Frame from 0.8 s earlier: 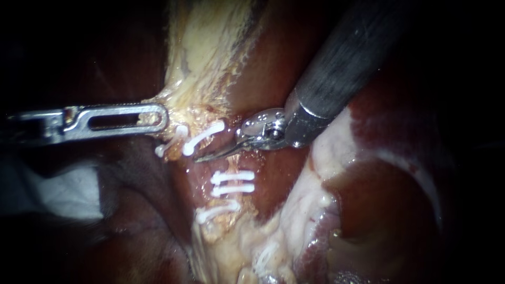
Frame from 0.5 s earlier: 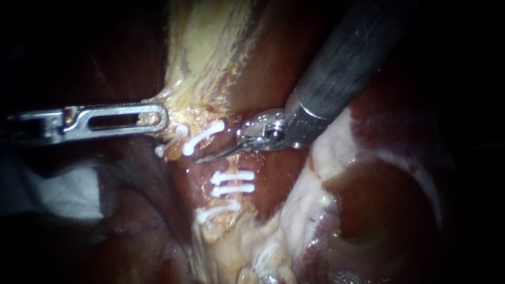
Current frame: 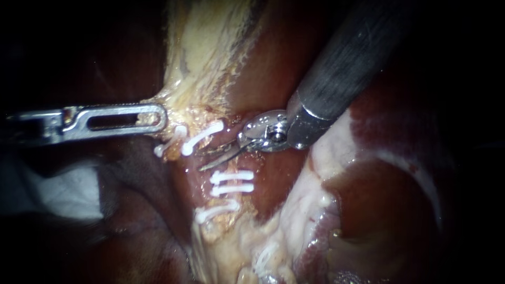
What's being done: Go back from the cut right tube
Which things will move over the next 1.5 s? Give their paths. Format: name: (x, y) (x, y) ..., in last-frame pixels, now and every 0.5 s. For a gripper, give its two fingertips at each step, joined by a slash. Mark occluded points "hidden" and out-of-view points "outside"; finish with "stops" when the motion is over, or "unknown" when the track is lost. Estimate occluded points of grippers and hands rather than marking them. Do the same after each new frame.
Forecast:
left gripper: (166, 118)/(163, 121) (165, 115)/(161, 119) (163, 112)/(159, 116) (163, 106)/(159, 111)
right gripper: (198, 158)/(199, 170) (227, 153)/(233, 181) (262, 148)/(273, 188) (309, 139)/(320, 185)

